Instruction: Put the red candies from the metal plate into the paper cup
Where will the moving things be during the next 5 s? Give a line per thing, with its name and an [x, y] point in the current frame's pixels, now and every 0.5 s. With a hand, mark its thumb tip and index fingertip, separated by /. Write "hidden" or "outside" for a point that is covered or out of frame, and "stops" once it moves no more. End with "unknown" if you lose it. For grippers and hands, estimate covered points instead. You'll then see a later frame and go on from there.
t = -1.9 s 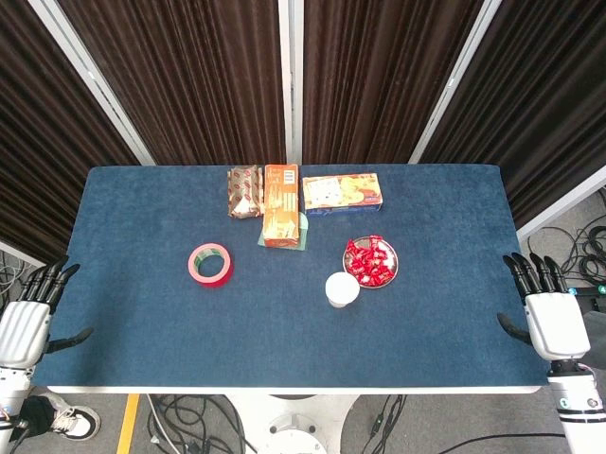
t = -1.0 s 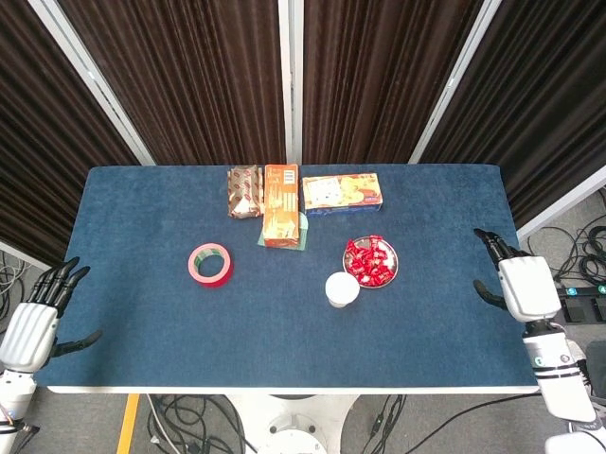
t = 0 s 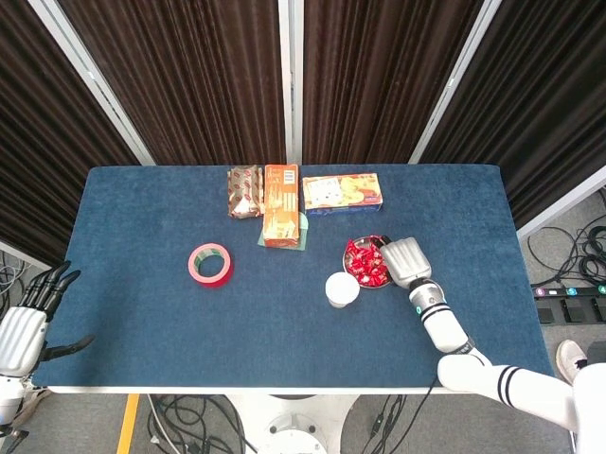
red wrapped candy: [365, 255] [365, 255] [365, 255] hidden hidden hidden hidden hidden [338, 295] stops
left robot hand: [94, 337]/[80, 271] [92, 335]/[79, 271] [91, 334]/[77, 269] [89, 333]/[75, 269] [89, 332]/[76, 269] [89, 332]/[75, 269] [89, 332]/[75, 268] [87, 331]/[71, 268] [85, 330]/[67, 268] stops
right robot hand: [384, 269]/[371, 240] [376, 266]/[364, 244] [371, 264]/[362, 247] [370, 262]/[366, 252] [371, 260]/[367, 252] [372, 256]/[367, 247] [367, 251]/[361, 240] [350, 268]/[342, 258] [346, 274]/[335, 261] [366, 269]/[356, 251] [383, 267]/[376, 246]

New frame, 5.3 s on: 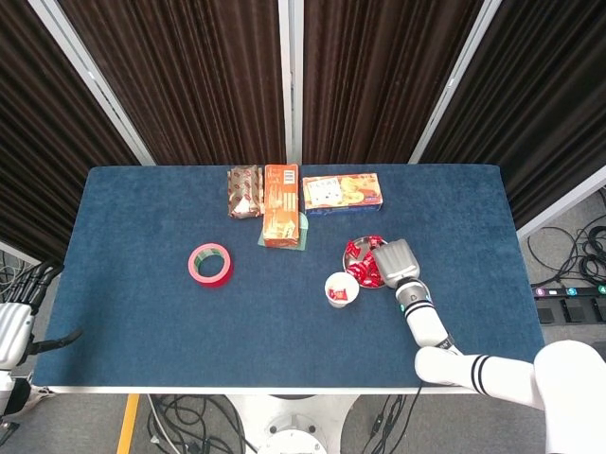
red wrapped candy: [373, 265] [371, 265] hidden hidden hidden hidden hidden hidden hidden hidden [341, 288]
left robot hand: [81, 329]/[63, 267] [80, 327]/[60, 266] [80, 327]/[58, 265] [80, 327]/[58, 265] [80, 327]/[58, 265] [80, 326]/[59, 264] [80, 323]/[58, 262] [75, 327]/[51, 265] stops
right robot hand: [381, 270]/[374, 251] [377, 270]/[370, 253] [373, 268]/[367, 252] [371, 267]/[366, 253] [370, 264]/[365, 253] [366, 262]/[361, 252] [353, 263]/[347, 253] [340, 279]/[332, 270] [338, 282]/[329, 272] [345, 274]/[334, 259] [357, 260]/[346, 241]

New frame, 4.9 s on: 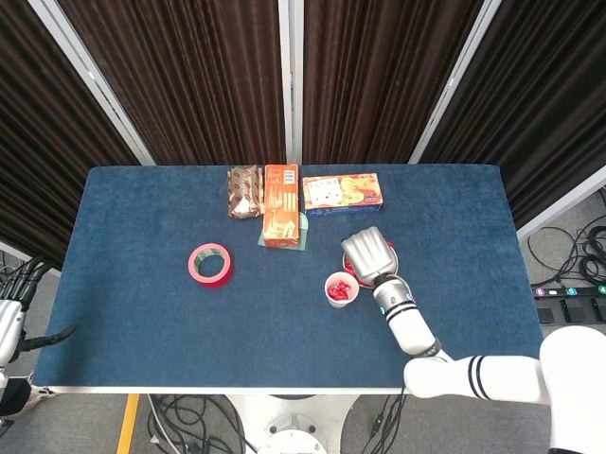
right robot hand: [354, 261]/[343, 242] [355, 259]/[344, 240] [352, 259]/[341, 242] [355, 258]/[346, 242] [360, 258]/[352, 243] [361, 257]/[354, 241] [365, 256]/[357, 241] [362, 256]/[355, 242] stops

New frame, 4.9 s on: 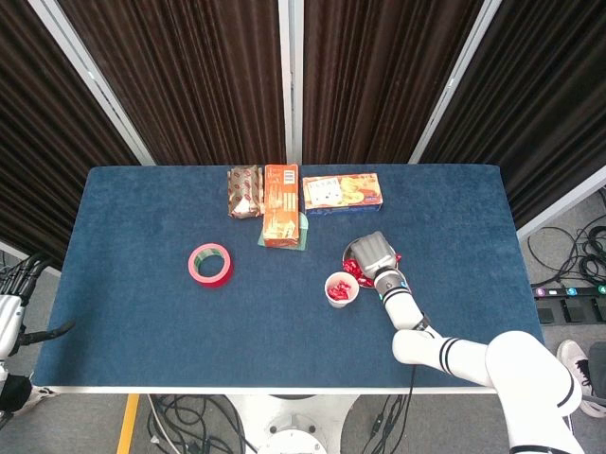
right robot hand: [361, 256]/[356, 247] [362, 253]/[356, 244] [360, 250]/[352, 240] [343, 271]/[335, 262] [334, 282]/[324, 273] [334, 282]/[323, 272] [329, 281]/[314, 268] [359, 259]/[348, 243] [371, 250]/[361, 231] [375, 255]/[369, 239] [372, 256]/[367, 241]

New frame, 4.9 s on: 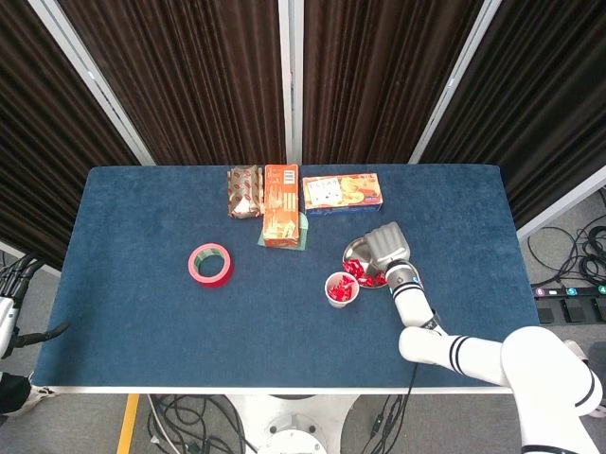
right robot hand: [373, 255]/[367, 240] [370, 256]/[365, 242] [370, 256]/[365, 243] [369, 255]/[364, 245] [367, 252]/[361, 243] [357, 252]/[350, 243] [341, 274]/[333, 264] [340, 277]/[326, 262] [355, 264]/[344, 247] stops

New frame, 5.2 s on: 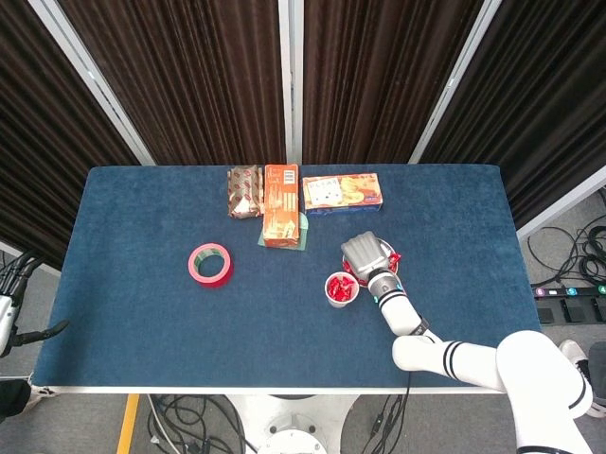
right robot hand: [353, 265]/[346, 250] [354, 265]/[347, 252] [361, 263]/[356, 250] [367, 262]/[362, 248] [368, 261]/[363, 249] [367, 262]/[362, 251] [365, 260]/[360, 249] [359, 259]/[352, 248] [346, 270]/[337, 260] [343, 279]/[328, 265] [352, 270]/[337, 253]

